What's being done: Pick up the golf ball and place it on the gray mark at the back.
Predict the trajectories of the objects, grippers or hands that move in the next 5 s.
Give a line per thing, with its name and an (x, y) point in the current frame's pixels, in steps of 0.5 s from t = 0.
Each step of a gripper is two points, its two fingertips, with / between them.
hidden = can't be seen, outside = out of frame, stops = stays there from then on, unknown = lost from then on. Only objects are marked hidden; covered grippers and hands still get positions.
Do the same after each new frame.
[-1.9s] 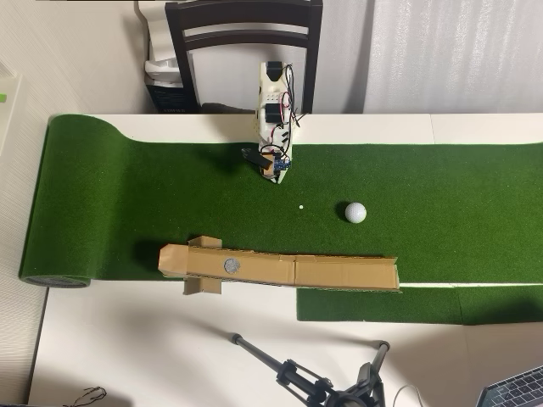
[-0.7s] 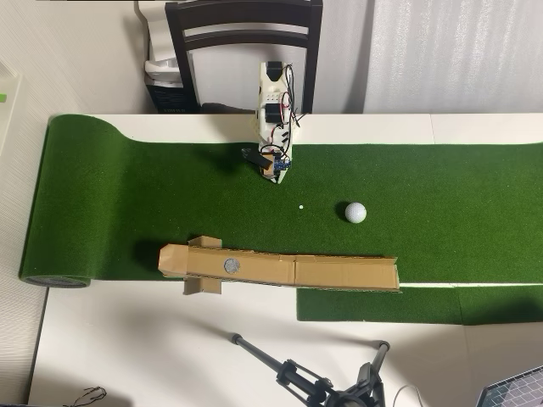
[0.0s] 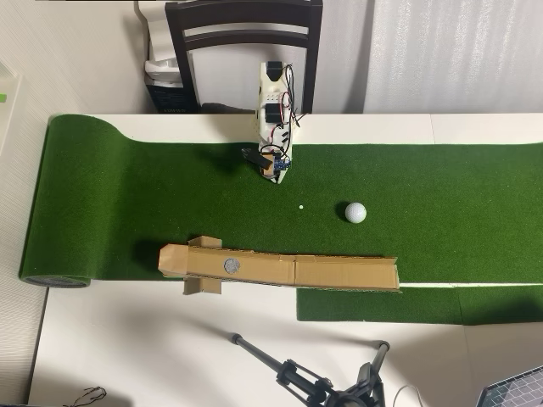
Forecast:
gripper: (278, 184)/(278, 184) (278, 184)/(278, 184) (278, 184)/(278, 184) (278, 184)/(278, 184) (277, 184)/(276, 184) (277, 188)/(257, 187) (291, 196)/(258, 199) (313, 210)/(280, 219) (339, 206)/(308, 220) (356, 204)/(330, 222) (373, 202)/(348, 222)

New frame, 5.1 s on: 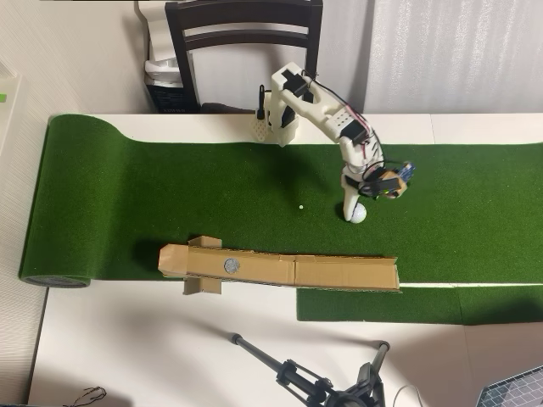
gripper: (377, 200)/(352, 220) (376, 202)/(344, 227) (371, 206)/(339, 229) (371, 206)/(340, 229) (366, 202)/(334, 224) (379, 193)/(347, 216) (376, 203)/(344, 224) (371, 205)/(338, 224) (370, 205)/(337, 224) (371, 211)/(338, 229) (372, 211)/(339, 229)

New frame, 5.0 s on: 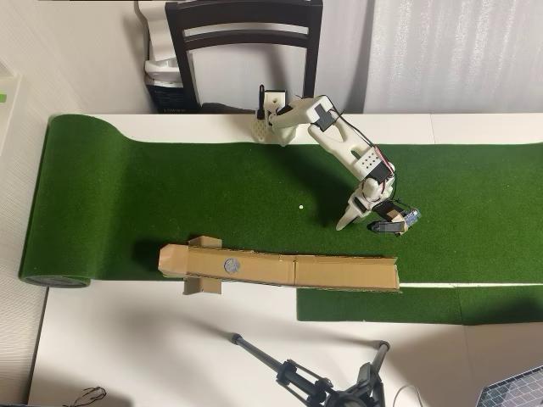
white golf ball: (356, 213) (356, 213) (356, 213) (356, 213) (356, 213) (361, 218) (367, 226) (341, 242) (310, 254) (270, 251) (238, 250)
gripper: (372, 211)/(339, 229) (369, 208)/(337, 227) (368, 208)/(336, 227) (365, 209)/(340, 224) (365, 210)/(345, 221) (364, 211)/(347, 220) (375, 222)/(356, 232) (353, 245)/(331, 253) (318, 258)/(296, 268) (279, 258)/(256, 266) (249, 257)/(225, 261)

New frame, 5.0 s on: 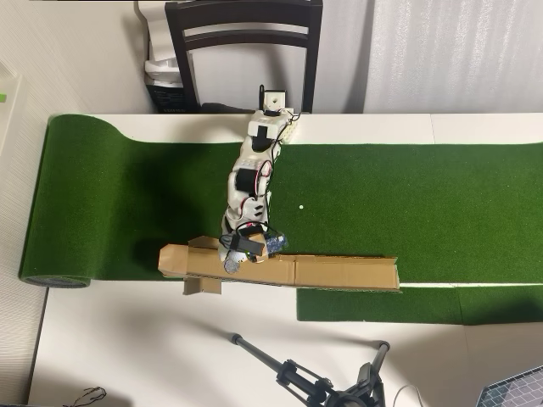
white golf ball: (238, 250) (241, 257) (239, 260) hidden hidden hidden hidden (336, 274) (405, 277) (495, 280) (541, 278)
gripper: (249, 257)/(225, 261) (251, 258)/(229, 263) (251, 262)/(229, 266) (251, 266)/(229, 269) (253, 269)/(230, 272) (256, 269)/(225, 274) (256, 268)/(218, 275) (263, 266)/(224, 274) (276, 241)/(231, 247) (277, 177)/(225, 173) (262, 128)/(211, 112)

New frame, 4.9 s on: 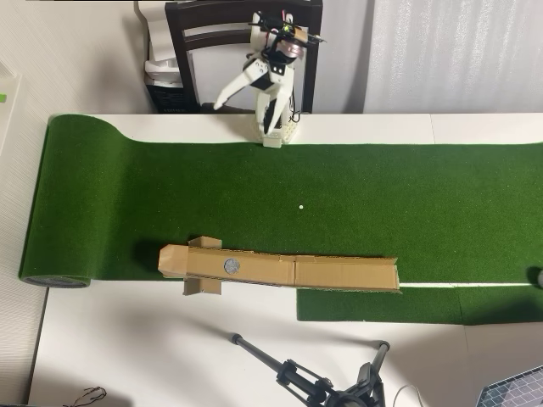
gripper: (264, 133)/(212, 118) (263, 116)/(217, 102) (264, 145)/(224, 137) (265, 170)/(229, 165) (277, 177)/(244, 174) (286, 178)/(254, 177) (282, 186)/(250, 182) (280, 187)/(270, 186) (280, 184)/(280, 184) stops

